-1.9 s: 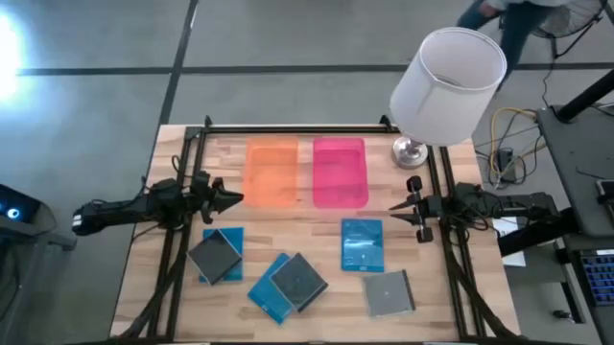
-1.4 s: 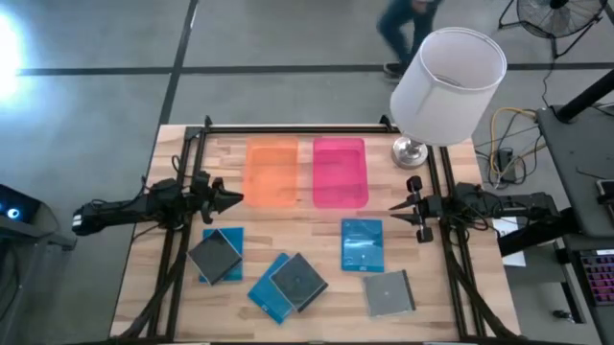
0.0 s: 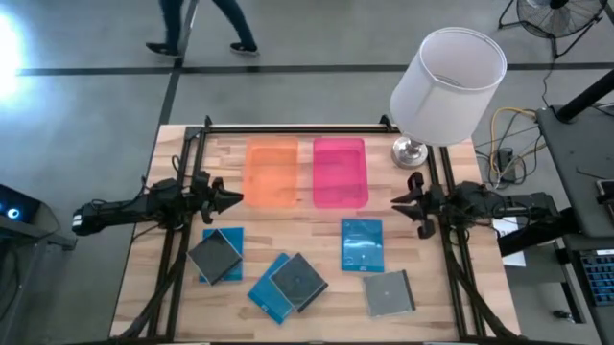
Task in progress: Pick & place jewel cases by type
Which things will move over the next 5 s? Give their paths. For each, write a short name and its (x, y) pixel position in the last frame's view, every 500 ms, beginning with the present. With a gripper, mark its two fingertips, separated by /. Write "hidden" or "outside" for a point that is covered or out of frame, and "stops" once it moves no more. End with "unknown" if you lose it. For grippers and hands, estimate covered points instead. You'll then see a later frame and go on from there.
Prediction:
blue plastic disc case: (363, 245) (363, 245) (363, 245) (363, 245) (363, 245) (363, 245) (363, 245) (363, 245) (366, 248) (368, 245) (369, 232)
robot's left gripper: (244, 197)/(244, 198) (231, 167)/(230, 167) (229, 159)/(228, 159) (250, 159)/(250, 159) (281, 203)/(282, 205) (300, 232)/(302, 235) (327, 257)/(330, 260) (344, 275)/(347, 279) (340, 264)/(343, 269) (340, 252)/(343, 257) (333, 230)/(337, 235)
robot's right gripper: (392, 206)/(391, 202) (409, 178)/(408, 175) (410, 159)/(407, 159) (412, 156)/(410, 156) (376, 193)/(376, 194) (390, 225)/(401, 223) (376, 226)/(384, 218) (371, 229)/(377, 220) (375, 242)/(379, 235) (371, 243)/(375, 239) (377, 233)/(377, 233)

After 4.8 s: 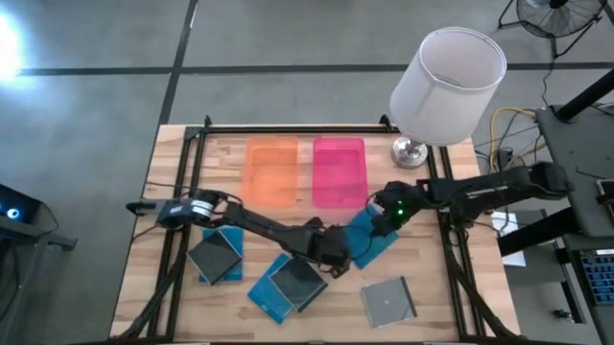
blue plastic disc case: (366, 237) (375, 225) (373, 181) (357, 172) (340, 163) (334, 167) (331, 178) (337, 182) (335, 174) (335, 172) (337, 181)
robot's left gripper: (336, 242)/(339, 247) (313, 205)/(317, 210) (254, 169)/(259, 172) (211, 150)/(214, 153) (192, 144)/(195, 148) (196, 146)/(198, 150) (196, 145)/(199, 149) (193, 141)/(197, 144) (191, 138)/(195, 141) (192, 138)/(195, 141) (198, 150)/(201, 154)
robot's right gripper: (370, 236)/(372, 235) (381, 226)/(381, 226) (376, 185)/(376, 185) (353, 176)/(353, 176) (340, 163)/(341, 163) (338, 166)/(338, 166) (335, 179)/(335, 179) (337, 180)/(337, 180) (337, 167)/(339, 157) (334, 169)/(337, 152) (317, 193)/(326, 177)

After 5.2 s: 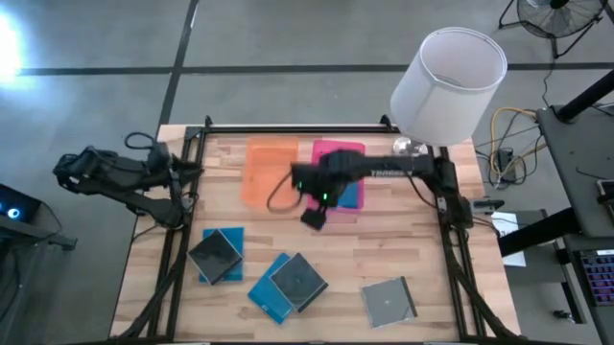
black jewel case: (298, 282) (298, 282) (298, 282) (298, 282) (299, 282) (306, 280) (321, 270) (313, 237) (287, 195) (266, 171) (272, 176)
blue plastic disc case: (280, 288) (280, 288) (280, 288) (280, 288) (281, 288) (287, 287) (289, 282) (286, 278) stops
robot's left gripper: (209, 168)/(211, 172) (233, 213)/(233, 218) (244, 242)/(244, 245) (253, 274)/(255, 278) (271, 291)/(272, 296) (286, 292)/(288, 296) (291, 278)/(293, 283) (280, 273)/(282, 278) (249, 235)/(250, 239) (214, 190)/(213, 195) (204, 179)/(202, 184)
robot's right gripper: (315, 223)/(325, 207) (312, 283)/(328, 272) (317, 280)/(330, 268) (306, 282)/(317, 271) (308, 282)/(317, 272) (310, 282)/(318, 273) (321, 277)/(325, 272) (330, 241)/(330, 241) (283, 193)/(284, 193) (266, 172)/(266, 172) (269, 176)/(274, 176)

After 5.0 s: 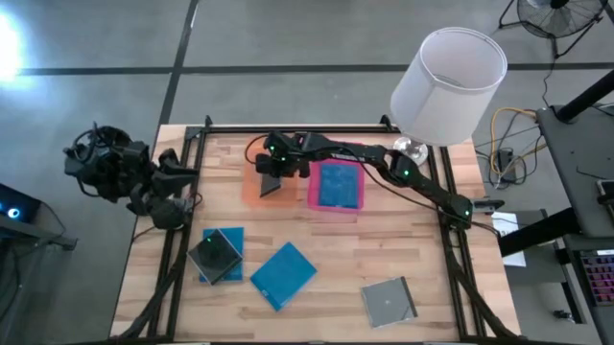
black jewel case: (215, 257) (215, 257) (215, 256) (216, 256) (216, 255) (235, 243) (245, 236) (248, 233) (252, 229) (281, 172) (281, 175)
blue plastic disc case: (222, 255) (222, 255) (222, 255) (222, 255) (222, 255) (233, 248) (242, 245) (243, 243) stops
robot's left gripper: (204, 179)/(202, 184) (211, 189)/(210, 194) (205, 254)/(207, 259) (190, 277)/(193, 281) (191, 263)/(195, 267) (209, 251)/(212, 254) (220, 254)/(223, 257) (218, 253)/(221, 257) (219, 253)/(222, 256) (232, 240)/(235, 244) (228, 225)/(231, 228)
robot's right gripper: (269, 176)/(274, 176) (289, 184)/(304, 176) (276, 248)/(286, 234) (261, 267)/(271, 253) (258, 260)/(268, 249) (252, 247)/(264, 245) (253, 242)/(264, 240) (253, 237)/(254, 236) (266, 229)/(267, 229) (291, 177)/(292, 177) (288, 179)/(289, 179)

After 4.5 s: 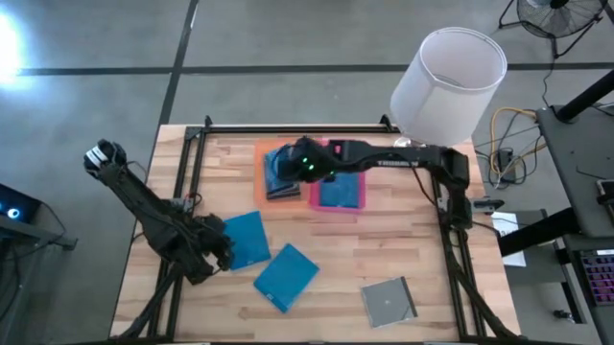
robot's left gripper: (232, 240)/(235, 244) (228, 225)/(231, 228) (222, 217)/(225, 221) (239, 256)/(241, 259) (256, 296)/(258, 300) (261, 308)/(264, 311) (270, 301)/(273, 305) stops
robot's right gripper: (291, 177)/(292, 177) (288, 179)/(289, 179) (289, 179)/(300, 179) (305, 254)/(314, 243) (303, 267)/(310, 256) (303, 269)/(311, 261) (296, 278)/(303, 270) (303, 286)/(308, 278) (308, 274)/(315, 264) (309, 284)/(316, 277) (301, 284)/(304, 276)

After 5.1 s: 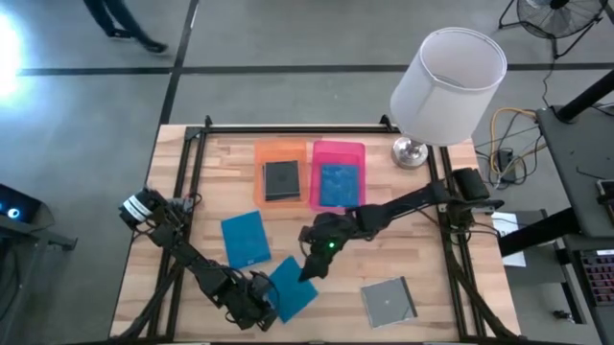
blue plastic disc case: (287, 289) (285, 289) (289, 286) (332, 239) (345, 198) (333, 182) stops
robot's left gripper: (269, 306)/(272, 309) (271, 304)/(274, 308) (272, 304)/(275, 308) (272, 292)/(275, 295) (268, 275)/(270, 279) (260, 271)/(262, 275) (260, 268)/(262, 271) stops
robot's right gripper: (299, 283)/(302, 275) (283, 306)/(289, 299) (296, 292)/(299, 287) (323, 254)/(323, 254) (362, 214)/(362, 214) (354, 182)/(355, 181) (349, 182)/(349, 181) (342, 181)/(342, 181) (348, 184)/(348, 183) (343, 174)/(344, 164) (344, 164)/(345, 142)

